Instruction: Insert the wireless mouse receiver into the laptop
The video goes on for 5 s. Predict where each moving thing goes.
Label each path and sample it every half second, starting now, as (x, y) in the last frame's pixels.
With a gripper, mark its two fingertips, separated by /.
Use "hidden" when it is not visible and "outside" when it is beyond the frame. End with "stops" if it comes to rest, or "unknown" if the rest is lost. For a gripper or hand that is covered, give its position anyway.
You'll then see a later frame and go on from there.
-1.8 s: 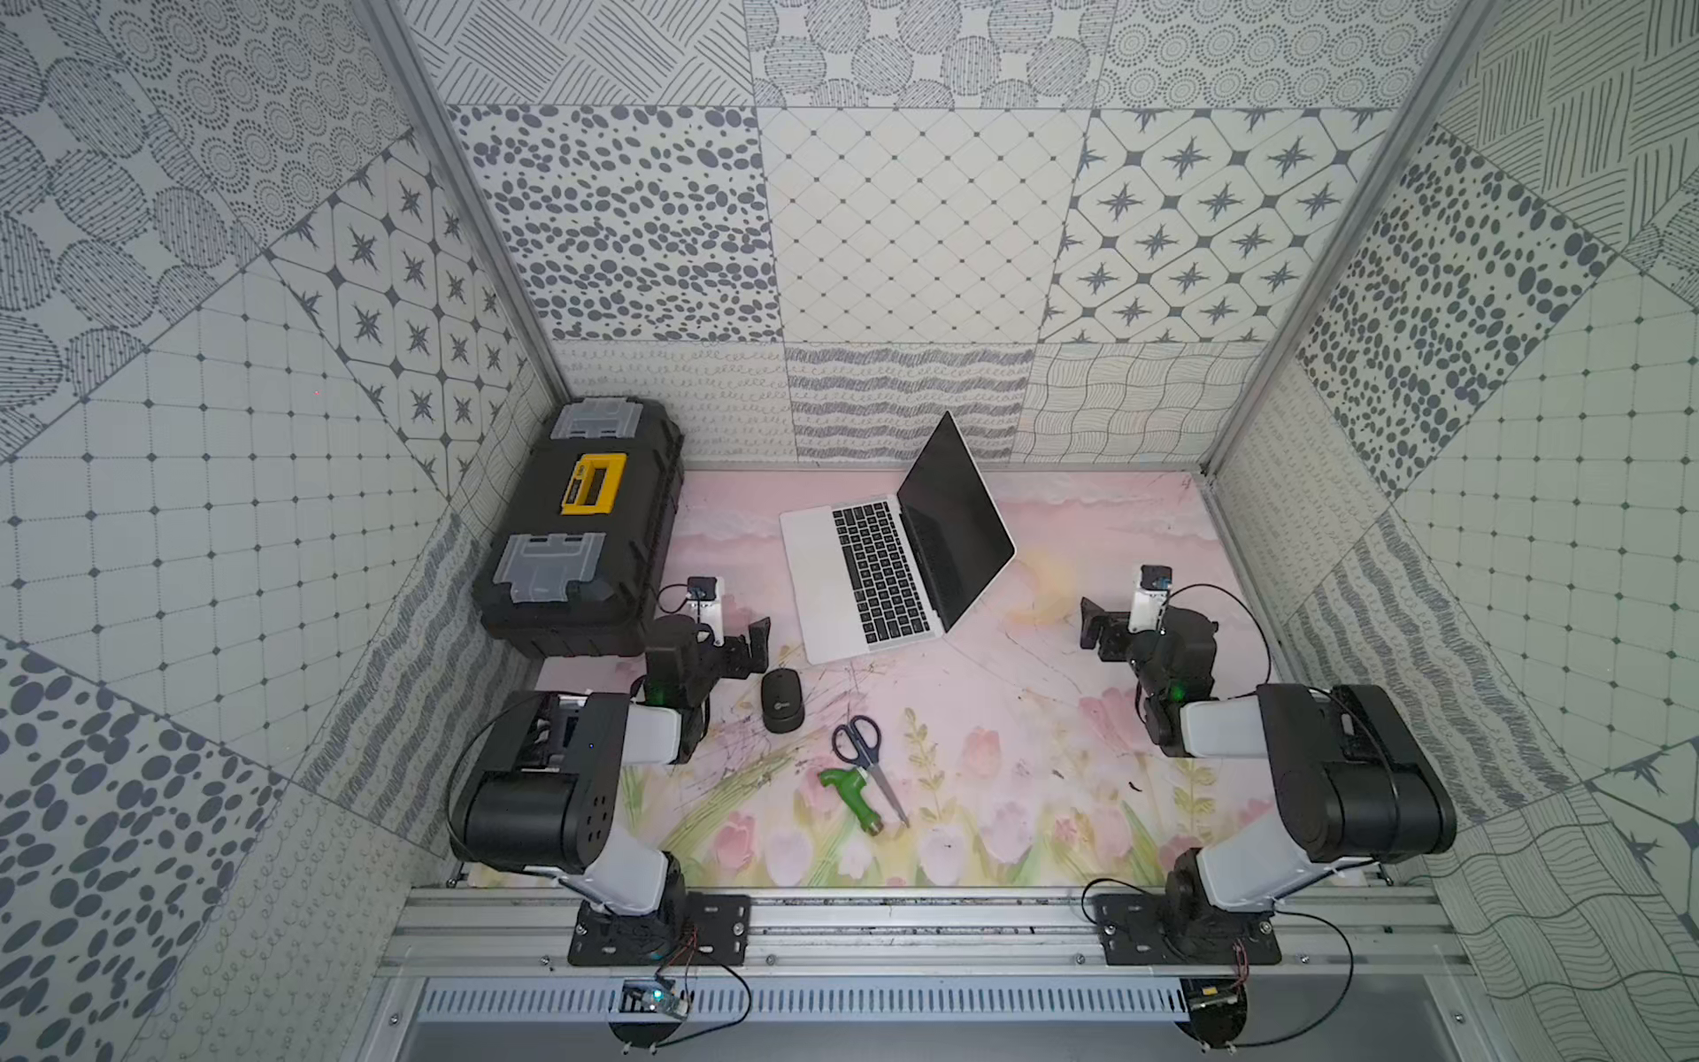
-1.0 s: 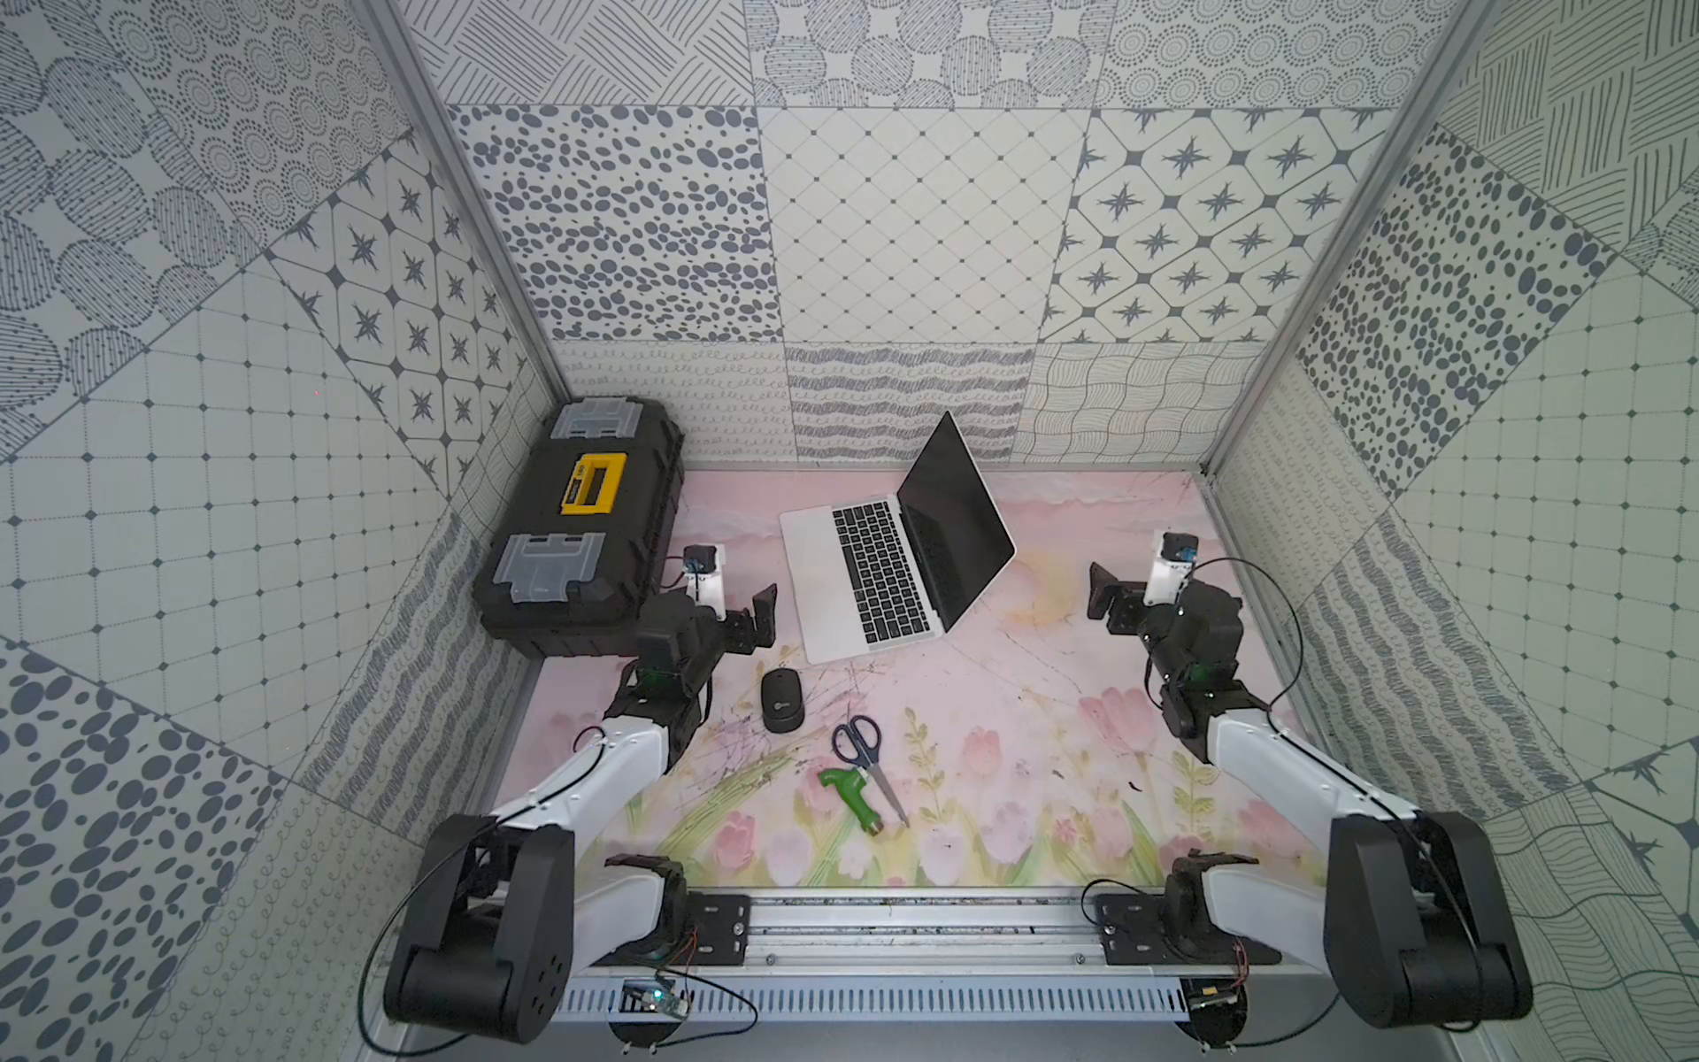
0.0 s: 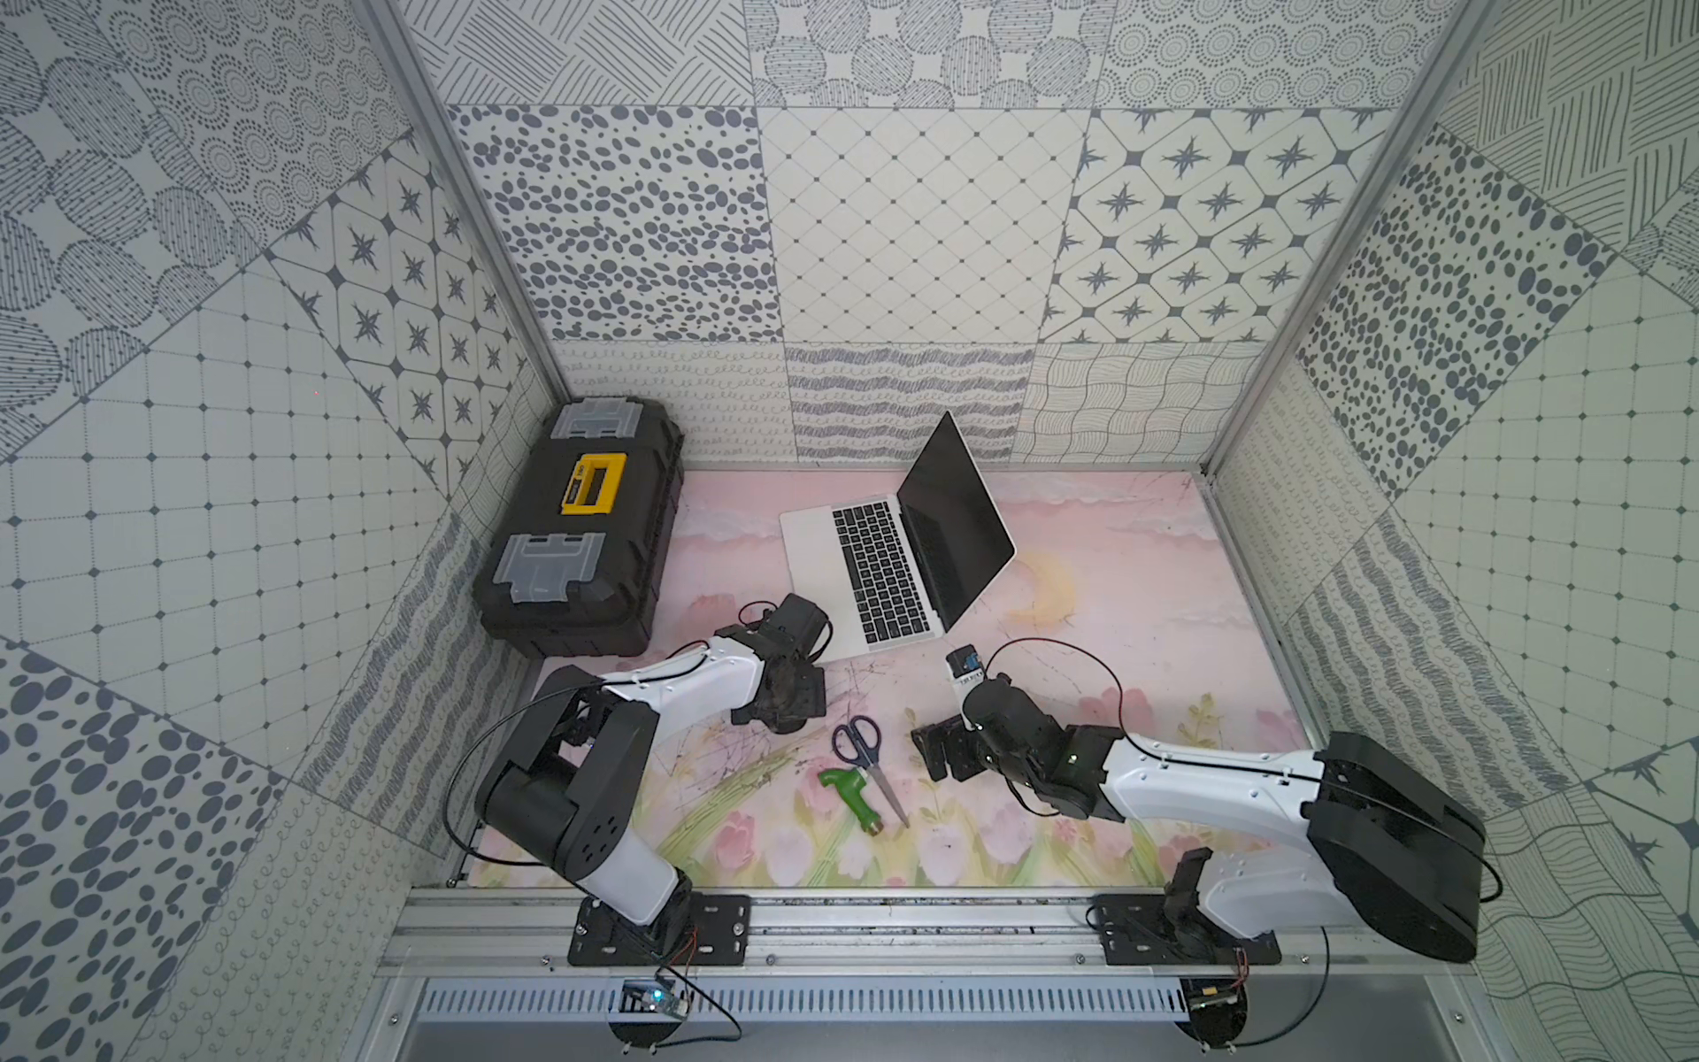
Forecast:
black wireless mouse: (781, 698) (827, 686) (874, 674) (906, 669) (914, 676) (930, 702) (928, 722) (914, 735) (906, 735) (904, 718) (909, 707)
robot's left gripper: (756, 708)/(810, 703) (767, 691)/(806, 686) (841, 678)/(874, 666) (926, 673)/(945, 660) (927, 678)/(943, 665) (907, 700)/(939, 673) (897, 725)/(929, 702) (906, 731)/(929, 715) (902, 735)/(913, 727) (895, 703)/(904, 698) (900, 694)/(909, 692)
robot's right gripper: (913, 736)/(967, 711) (908, 731)/(963, 710) (909, 723)/(950, 714) (891, 707)/(904, 706) (893, 708)/(900, 708) (904, 748)/(929, 734) (908, 756)/(939, 731) (892, 762)/(923, 732) (895, 772)/(943, 728) (924, 727)/(960, 737) (904, 715)/(919, 728)

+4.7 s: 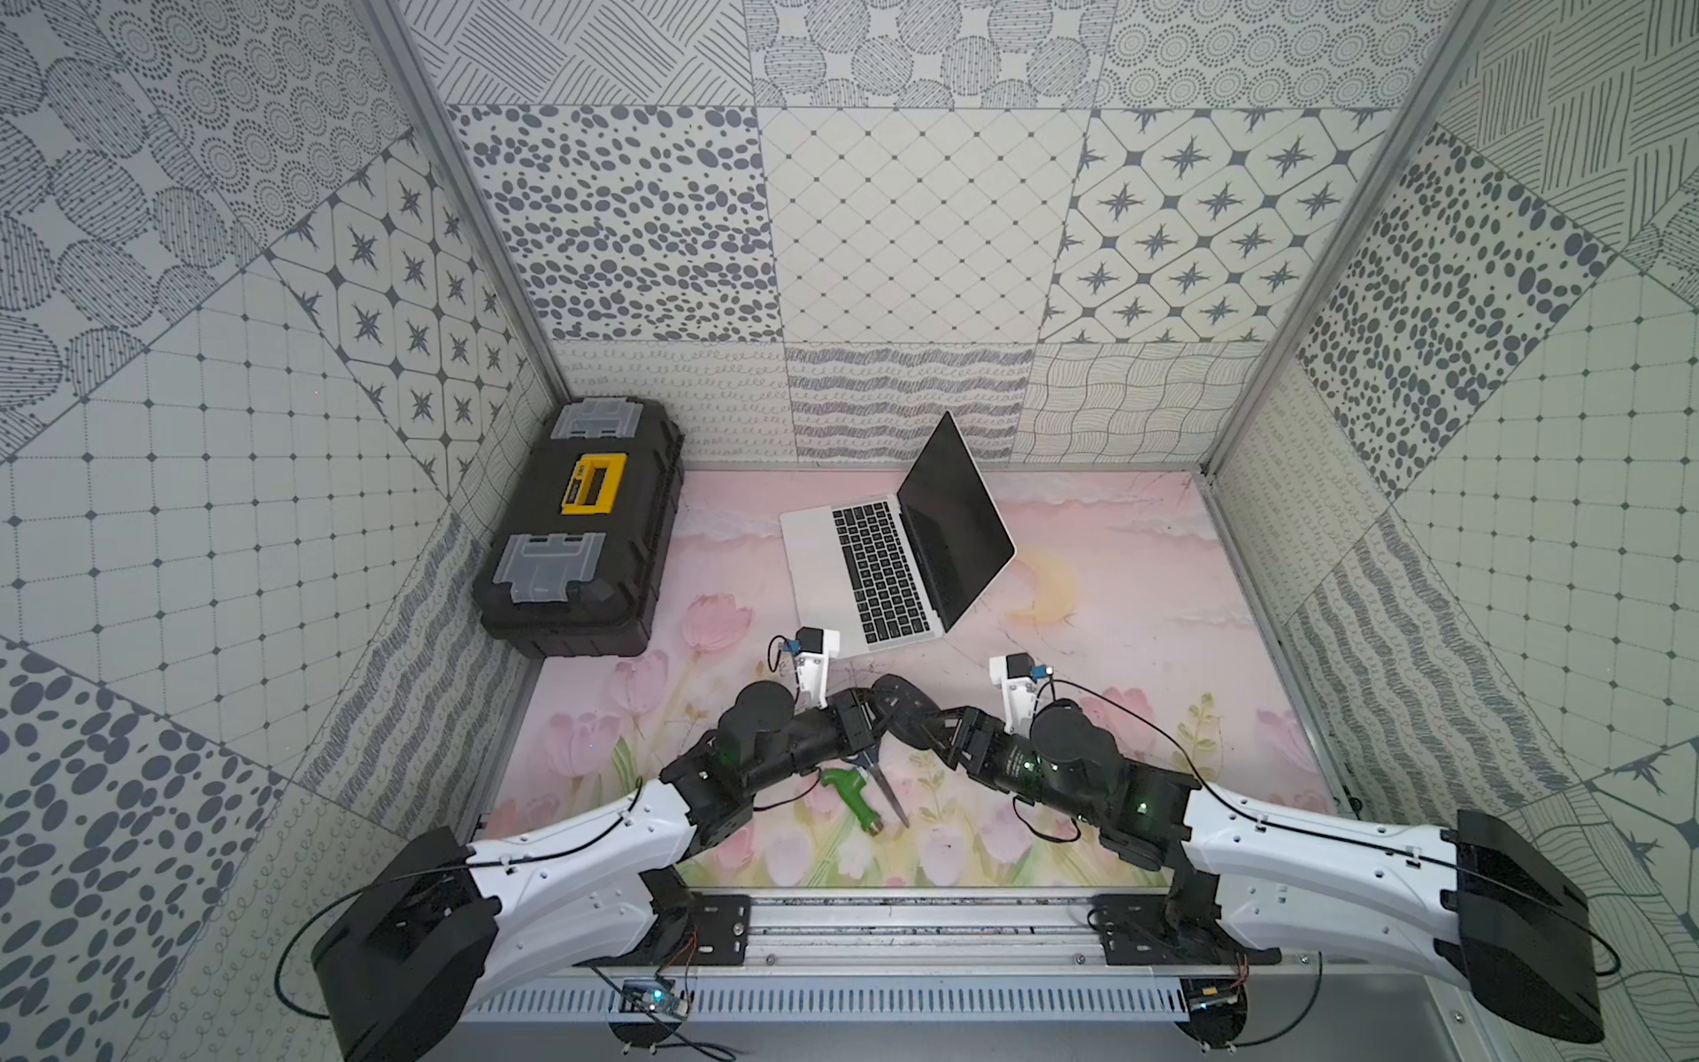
black wireless mouse: (905, 709) (911, 706) (918, 703) (932, 700) (953, 706) stops
black mouse battery cover: (924, 727) (943, 721) (963, 715) (976, 695) stops
robot's left gripper: (897, 698)/(907, 695) (896, 689)/(905, 687) (897, 695)/(908, 692) (924, 687)/(935, 688) (947, 694)/(958, 697) stops
robot's right gripper: (913, 719)/(938, 734) (907, 712)/(916, 723) (943, 726)/(956, 742) (982, 721)/(997, 738) (975, 720)/(984, 731) (978, 719)/(984, 727) (981, 717)/(986, 723) (976, 715)/(982, 723) (977, 707)/(981, 717) (979, 701)/(982, 711) (977, 693)/(978, 702)

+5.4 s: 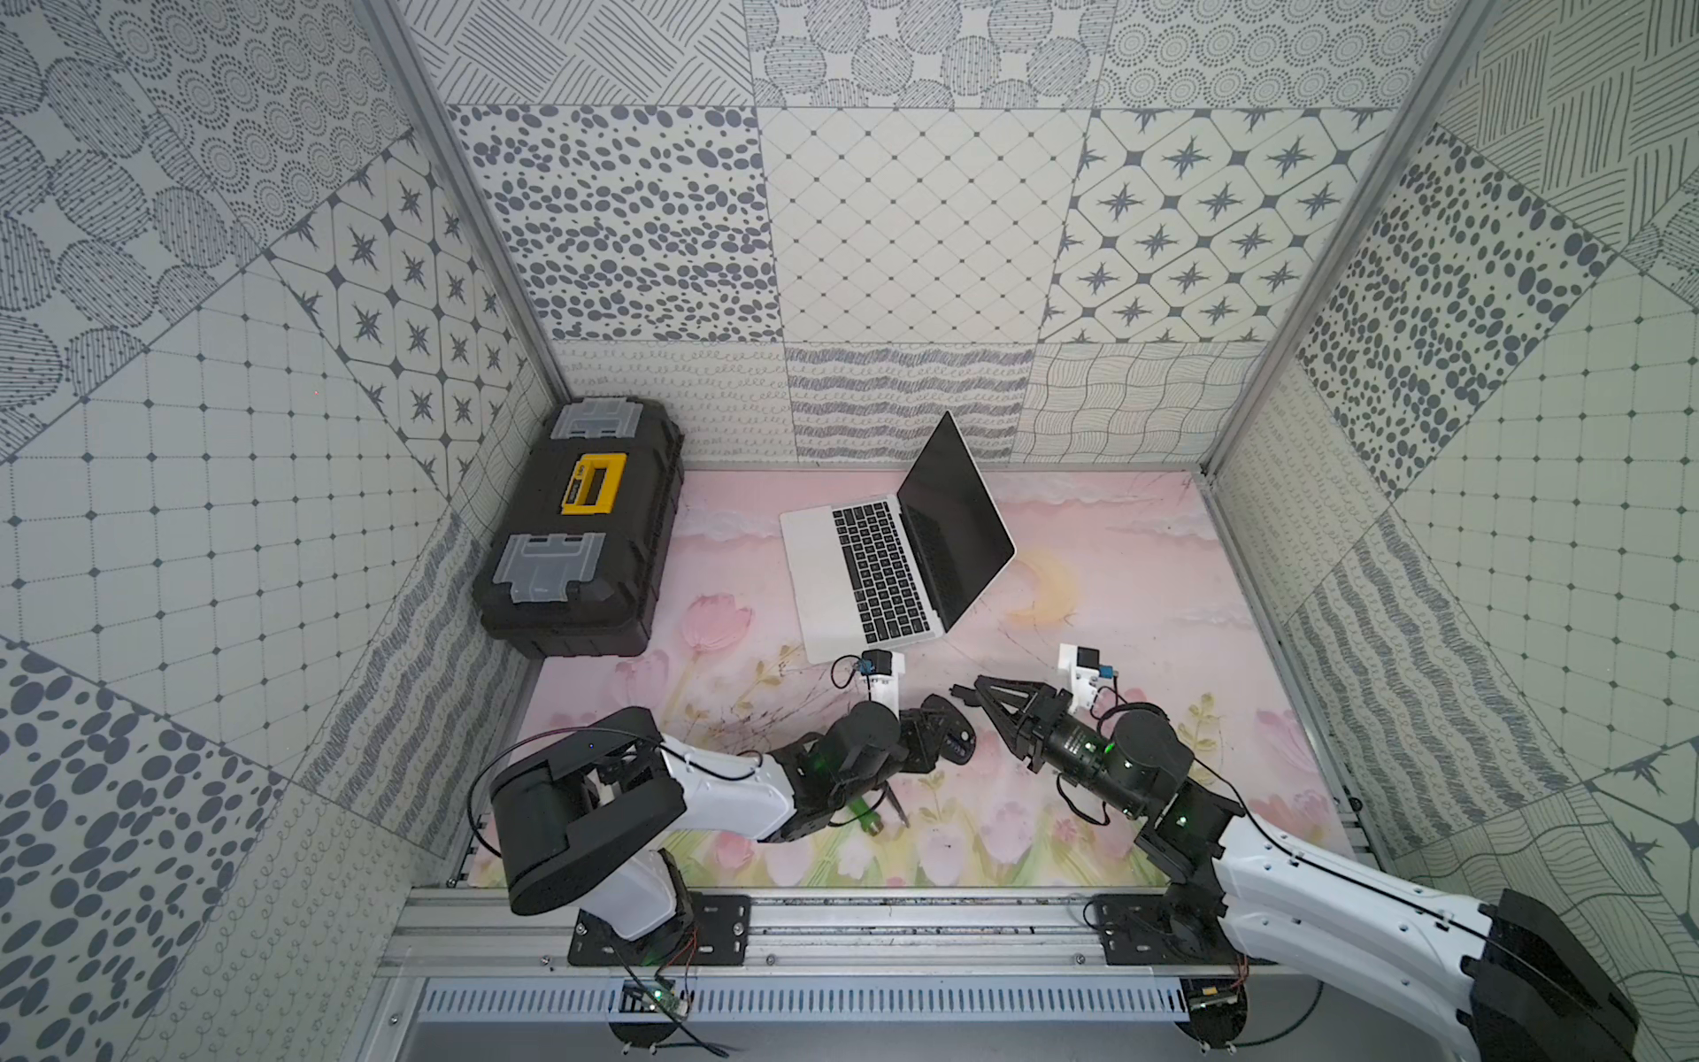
robot's right gripper: (978, 681)/(978, 692) (977, 710)/(989, 731) (966, 715)/(978, 734) (965, 716)/(976, 734) (965, 723)/(975, 740) (959, 726)/(969, 741) (962, 718)/(969, 732) (963, 690)/(965, 703) (975, 707)/(985, 725) (968, 726)/(981, 744) (960, 725)/(970, 741)

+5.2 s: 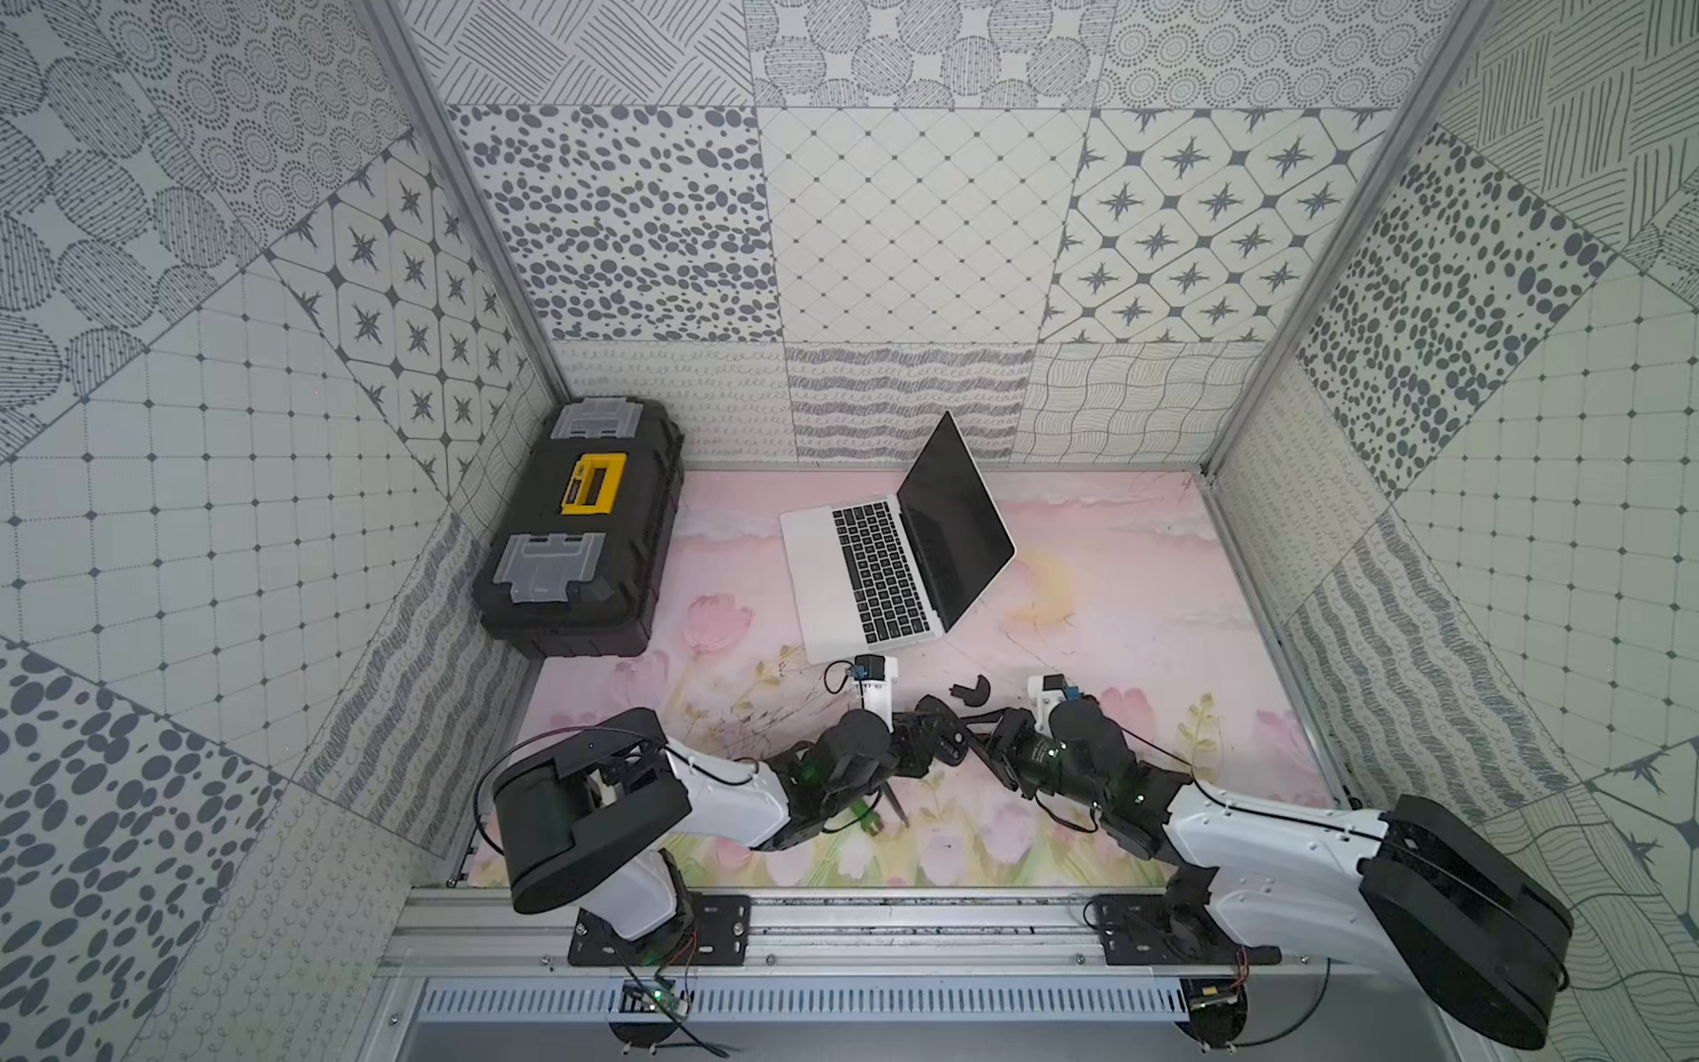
black wireless mouse: (940, 730) (940, 727) (940, 722) (940, 751) (934, 749) (940, 735) (937, 733) (937, 730) (921, 735) (866, 734) (811, 734)
robot's left gripper: (932, 716)/(945, 716) (929, 713)/(943, 713) (930, 714)/(943, 713) (930, 739)/(944, 738) (924, 735)/(939, 736) (931, 720)/(947, 723) (931, 717)/(947, 721) (928, 715)/(943, 718) (912, 718)/(928, 721) (808, 672)/(822, 668) (747, 719)/(764, 707)
robot's right gripper: (957, 725)/(966, 742) (955, 719)/(962, 736) (964, 712)/(968, 729) (971, 662)/(966, 678) (980, 721)/(995, 747) (964, 740)/(975, 761) (961, 736)/(966, 749) (962, 740)/(964, 745) (972, 735)/(974, 739) (981, 755)/(984, 759) (966, 749)/(969, 753)

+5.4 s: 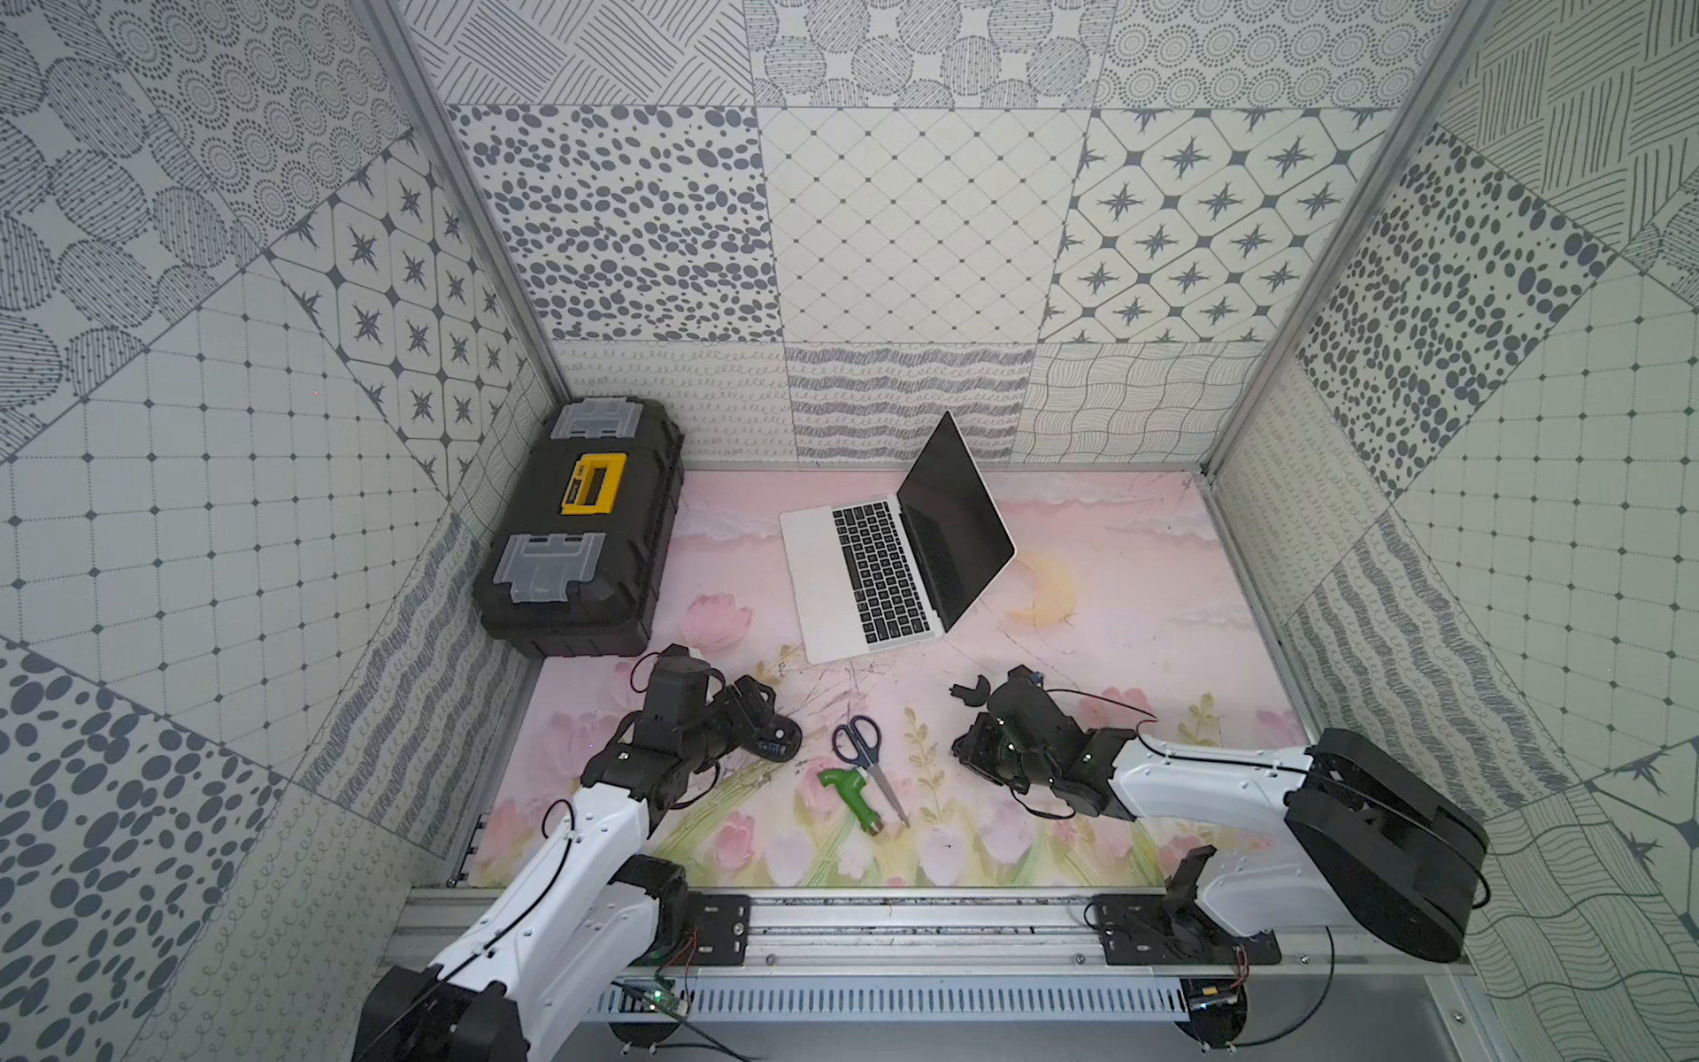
robot's left gripper: (728, 725)/(770, 693) (749, 681)/(792, 655) (800, 638)/(837, 629) (832, 632)/(863, 622) (838, 637)/(866, 628) (838, 640)/(866, 631) (845, 637)/(866, 628) (863, 623)/(878, 617) stops
robot's right gripper: (954, 747)/(958, 749) (956, 755)/(980, 764) (922, 737)/(949, 712) (960, 758)/(969, 727) (952, 765)/(958, 738) (956, 762)/(959, 745) (954, 757)/(957, 747) (934, 696)/(942, 689) (922, 659)/(931, 655) stops

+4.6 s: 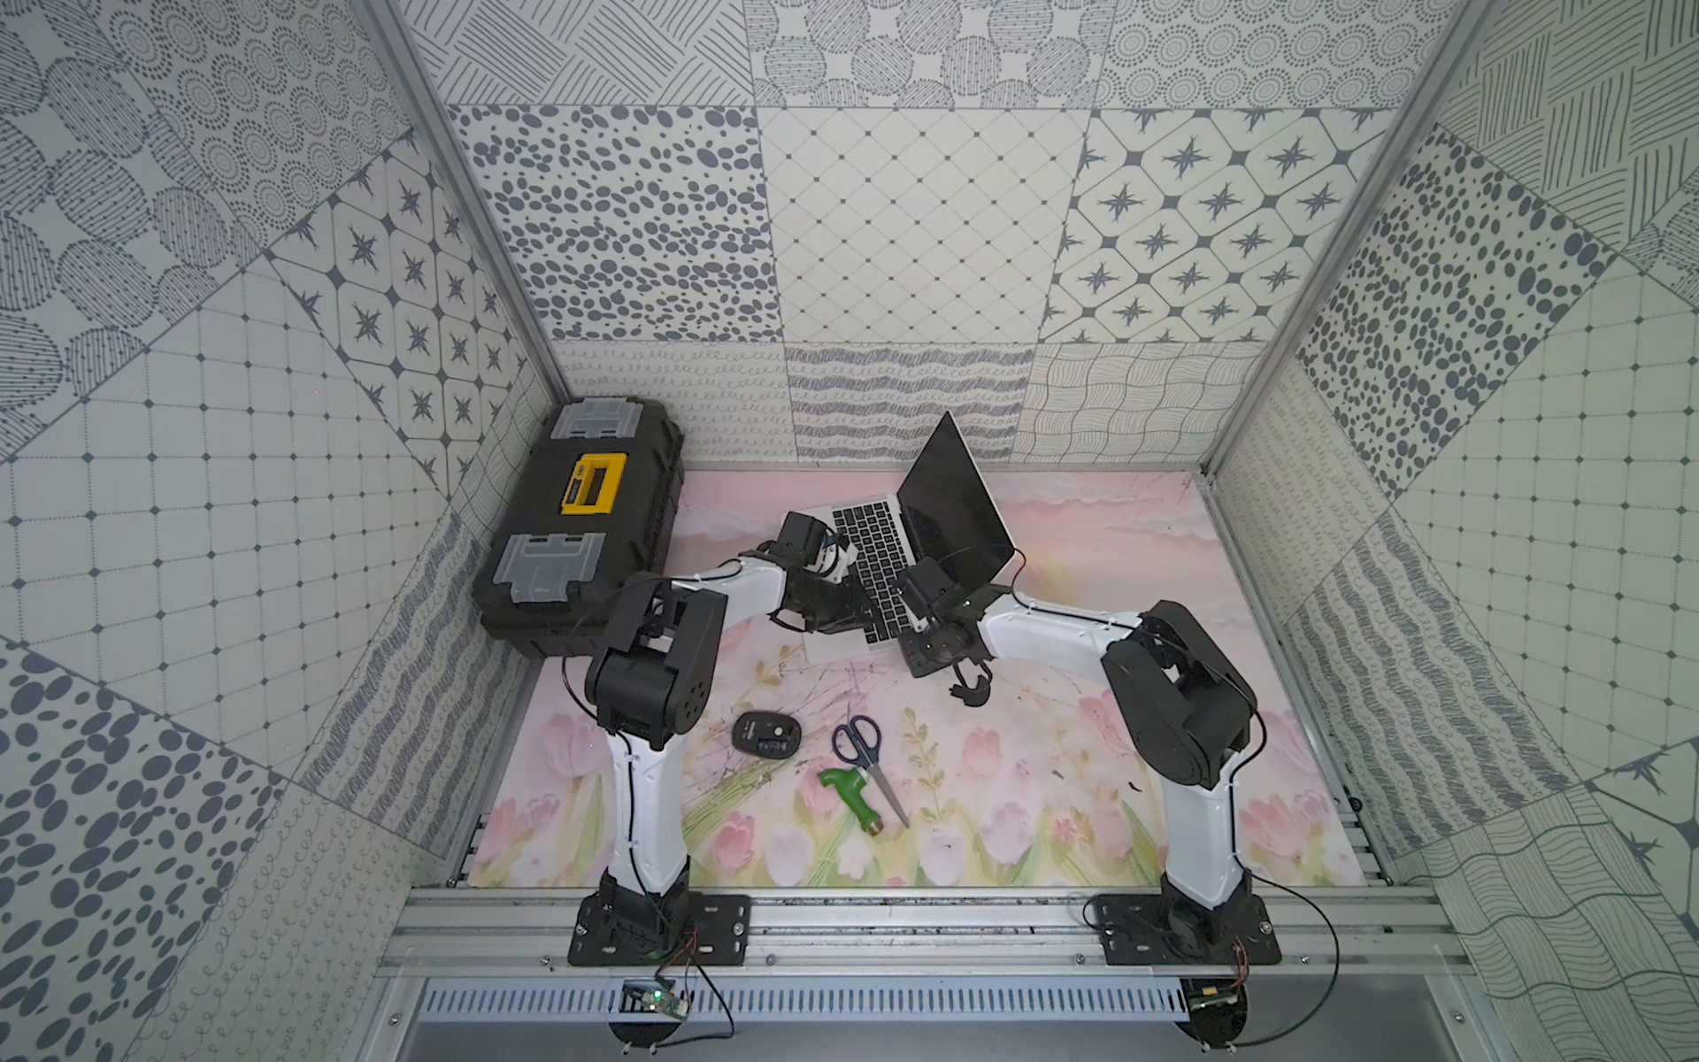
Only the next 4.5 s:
robot's left gripper: (872, 624)/(883, 620) (872, 625)/(883, 622) (873, 625)/(883, 622) (872, 625)/(881, 622) (873, 625)/(881, 622) (875, 623)/(883, 620) (877, 623)/(884, 621) (886, 613)/(893, 611) (900, 603)/(906, 601) (902, 603)/(908, 602)

